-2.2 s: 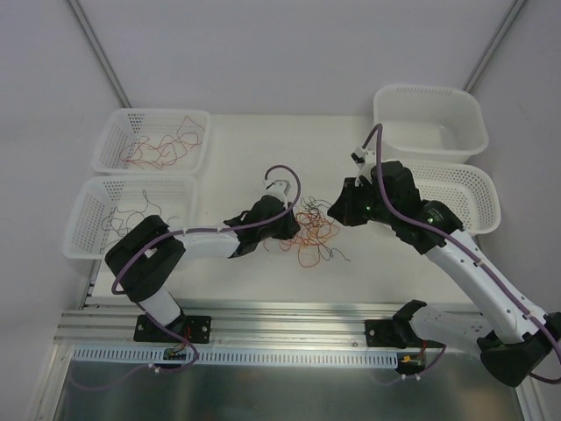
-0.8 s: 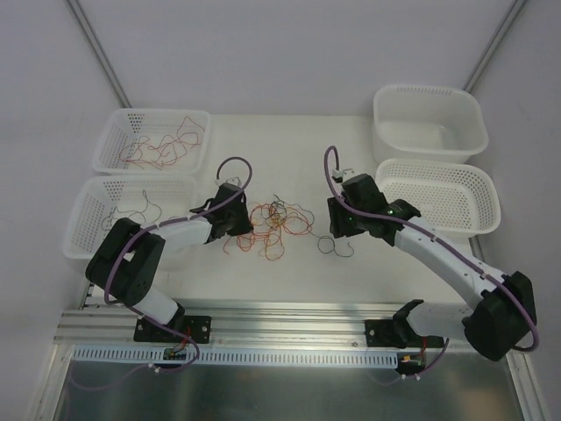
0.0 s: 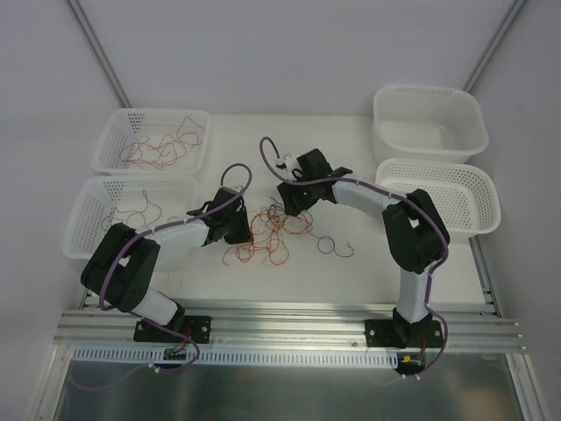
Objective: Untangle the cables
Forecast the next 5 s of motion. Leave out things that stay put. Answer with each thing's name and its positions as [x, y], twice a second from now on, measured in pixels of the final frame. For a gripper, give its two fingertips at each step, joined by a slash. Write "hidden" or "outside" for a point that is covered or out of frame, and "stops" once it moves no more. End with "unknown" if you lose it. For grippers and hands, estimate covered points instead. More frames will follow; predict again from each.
black cable: [309, 227] [309, 227] [317, 196] [326, 166] [360, 157] [431, 174] [396, 199] [353, 222] [350, 230] [347, 236] [343, 239]
orange cable: [265, 233] [265, 233] [265, 236] [265, 239] [265, 239] [259, 235] [252, 233] stops
robot's left gripper: [252, 239]/[253, 239] [252, 241]/[253, 241] [252, 243]/[252, 242] [254, 242]/[255, 242] [256, 240]/[257, 240] [245, 232]/[246, 232] [237, 223]/[258, 216] [260, 206]/[284, 215] [315, 212]/[336, 232] [344, 225]/[361, 245] [355, 229]/[355, 230]
robot's right gripper: [287, 212]/[298, 203] [285, 204]/[289, 201] [313, 164]/[313, 164] [368, 114]/[368, 114] [415, 100]/[415, 100] [503, 118]/[503, 118] [408, 159]/[408, 159] [364, 182]/[364, 182] [353, 193]/[353, 193] [354, 195]/[354, 195] [351, 199]/[361, 197]

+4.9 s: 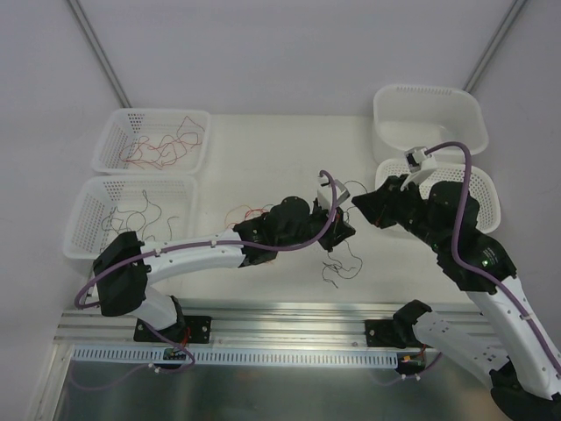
black cable: [345, 241] [315, 199] [216, 170] [159, 215] [155, 226] [148, 227] [138, 223] [128, 219] stops
black cable: [275, 220] [275, 220] [275, 220] [275, 220] [275, 220] [275, 220] [275, 220] [275, 220] [279, 216] [296, 199] [302, 189]
orange cable: [264, 232] [264, 232] [264, 232] [264, 232] [264, 232] [264, 232] [264, 232] [264, 232] [266, 231] [276, 225] [285, 220]
orange cable: [251, 232] [251, 232] [251, 232] [251, 232] [251, 232] [251, 232] [251, 232] [251, 232] [253, 232] [266, 227] [277, 223]
red cable: [254, 239] [254, 239] [254, 239] [254, 239] [254, 239] [254, 239] [254, 239] [254, 239] [257, 237] [271, 232] [282, 226]
red cable: [273, 232] [273, 232] [273, 232] [273, 232] [273, 232] [273, 232] [273, 232] [273, 232] [275, 231] [285, 228] [293, 225]
robot's left gripper: [355, 230]/[356, 230] [336, 193]/[337, 193] [221, 147]/[221, 147] [148, 176]/[149, 176] [132, 217]/[156, 197] [137, 220]/[162, 199] [213, 217]/[242, 217] [261, 208]/[282, 218] [280, 214]/[281, 215] [297, 197]/[298, 197] [299, 161]/[300, 161]
robot's right gripper: [354, 198]/[357, 197] [370, 215]/[401, 206] [376, 228]/[408, 219] [360, 228]/[390, 219] [353, 230]/[382, 221] [332, 230]/[360, 222] [308, 222]/[329, 217] [311, 238]/[331, 239] [319, 239]/[337, 241] [321, 239]/[337, 242] [323, 234]/[338, 236]

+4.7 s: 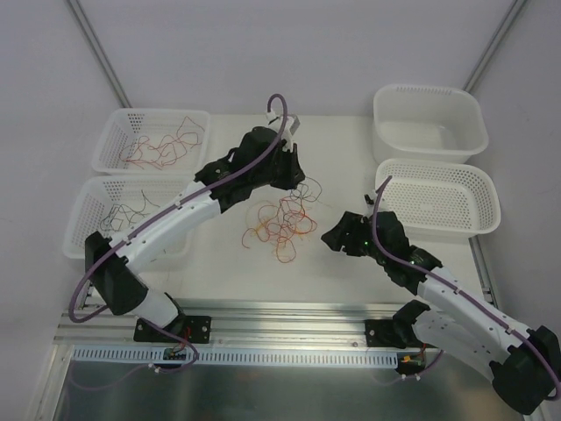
black cable: [125, 219] [125, 219] [125, 219] [125, 219] [125, 219] [125, 219] [146, 228] [154, 230] [154, 230] [154, 230] [148, 228]
black cable: [302, 192] [302, 187] [300, 184] [294, 187] [291, 190] [281, 184] [214, 126] [186, 128] [162, 208] [157, 221] [152, 222]
orange cable: [280, 223] [288, 218] [293, 215] [289, 216] [284, 217] [290, 220] [316, 227] [332, 235] stops
orange cable: [271, 225] [281, 222] [288, 218] [286, 219] [281, 219] [286, 223] [312, 230] [327, 241] stops
red cable: [277, 230] [285, 224] [291, 218] [287, 219] [280, 220] [286, 223] [308, 229] [322, 239] [324, 244] stops
red cable: [288, 227] [296, 224] [301, 221] [297, 221] [290, 223] [295, 228] [322, 240] [338, 250] [343, 247] stops
robot's left gripper: [304, 176]/[305, 176] [300, 165]/[300, 165] [299, 169]/[300, 169] [288, 174]/[289, 174] [289, 179]/[289, 179] [273, 169]/[273, 169] [208, 128]/[209, 127] [174, 123]/[176, 123] [135, 174]/[137, 173] [136, 203]/[162, 189] [196, 215]/[225, 209]
robot's right gripper: [323, 236]/[339, 239] [319, 231]/[335, 232] [303, 221]/[321, 220] [289, 221]/[308, 222] [281, 219]/[293, 221] [292, 227]/[292, 227] [326, 235]/[326, 235] [341, 241]/[345, 242] [333, 241]/[360, 242] [339, 244]/[367, 244] [339, 235]/[366, 237]

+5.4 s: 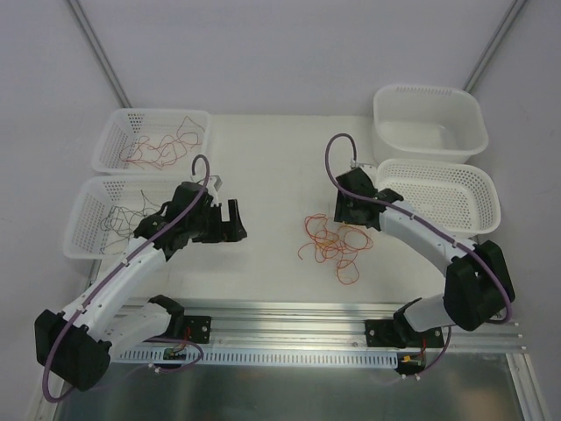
orange cable: [338, 233] [337, 224] [313, 182] [321, 155] [376, 134] [427, 117] [418, 137] stops
orange cable: [327, 241] [327, 241] [327, 241] [327, 241] [327, 241] [327, 241] [327, 241] [327, 241] [327, 241] [327, 241] [315, 193]
red cable: [324, 244] [324, 244] [324, 244] [324, 244] [324, 244] [324, 244] [324, 244] [324, 244] [324, 244] [324, 244] [316, 217]
robot's left gripper: [219, 234]/[246, 233] [230, 214]/[257, 217] [230, 216]/[256, 221] [229, 216]/[256, 221] [227, 216]/[255, 221] [227, 218]/[254, 224] [229, 221]/[256, 227] [228, 216]/[256, 223] [226, 214]/[254, 221] stops
robot's right gripper: [342, 216]/[359, 218] [349, 215]/[351, 215] [323, 171]/[323, 171] [324, 147]/[324, 147] [407, 116]/[407, 116] [431, 95]/[444, 100] [406, 109]/[432, 119] [355, 174]/[379, 178] [341, 210]/[357, 215] [339, 225]/[346, 227] [336, 198]/[336, 198]

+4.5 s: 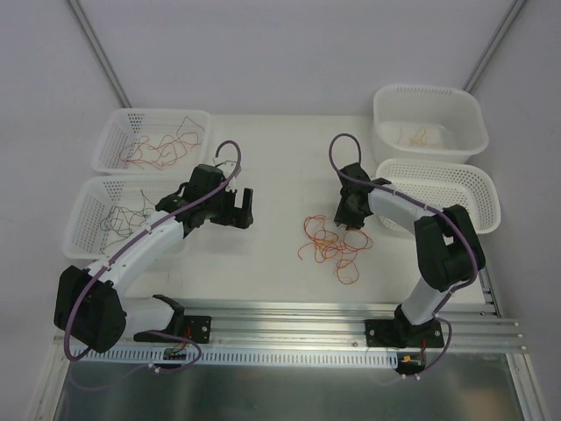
orange cable: [327, 241] [315, 193] [308, 164] [312, 168] [336, 132] [388, 106] [414, 104] [410, 135] hidden [412, 137] [412, 137]
red cable: [324, 244] [316, 217] [315, 209] [325, 239] stops
red cable: [346, 246] [346, 236] [345, 230] [346, 233] stops
robot's left gripper: [225, 213]/[252, 220] [224, 213]/[252, 219] [224, 213]/[252, 219] [226, 213]/[253, 220] [226, 214]/[254, 220] [227, 214]/[254, 220] [227, 216]/[254, 223] [229, 220]/[256, 226] [231, 218]/[258, 225] [235, 229]/[261, 234] [229, 246]/[255, 247]
robot's right gripper: [339, 225]/[346, 227] [336, 198]/[336, 198] [336, 136]/[336, 136] [328, 152]/[328, 152] [362, 95]/[362, 95] [416, 82]/[416, 82] [442, 75]/[442, 75] [424, 91]/[451, 101] [377, 137]/[409, 143] [353, 232]/[374, 235] [347, 250]/[360, 253]

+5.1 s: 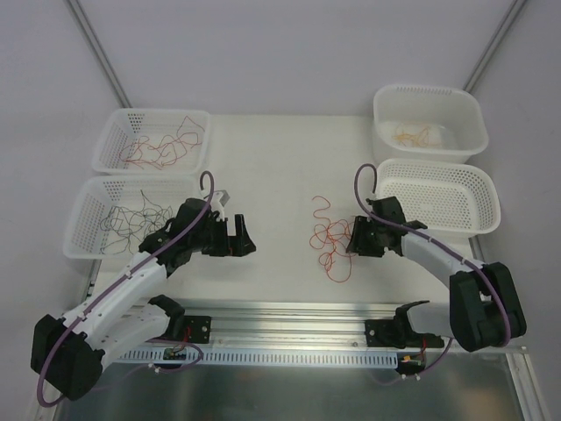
black cable: [130, 222] [130, 222] [130, 222] [130, 222] [130, 222] [130, 222] [130, 222] [130, 222] [130, 222] [148, 228] [149, 229]
black cable: [142, 218] [142, 218] [142, 218] [142, 218] [142, 218] [142, 218] [142, 218] [142, 218] [142, 218] [154, 223] [155, 224]
red cable: [329, 239] [337, 221] [320, 193] [301, 217] [299, 219] [300, 218] [300, 218] [300, 218] [287, 199] [250, 183] [243, 183]
red cable: [347, 236] [350, 233] [326, 217] [322, 224] [321, 223] [322, 222] [322, 222] [320, 223] [318, 219] [321, 227] [324, 232]
robot's left gripper: [229, 246]/[255, 247] [227, 231]/[255, 235] [228, 203]/[256, 211] [229, 205]/[257, 214] [234, 209]/[261, 218] [260, 226]/[282, 231] [277, 241]/[289, 243] [284, 235]/[285, 235] [253, 180]/[253, 180] [175, 120]/[177, 120] [142, 113]/[144, 113]
robot's right gripper: [347, 250]/[358, 252] [347, 203]/[347, 203] [337, 164]/[337, 164] [305, 222]/[310, 220] [315, 220]/[331, 216] [327, 224]/[342, 223] [323, 221]/[337, 221] [319, 228]/[333, 228] [327, 229]/[335, 231] [336, 230]/[343, 232] [343, 235]/[351, 238]

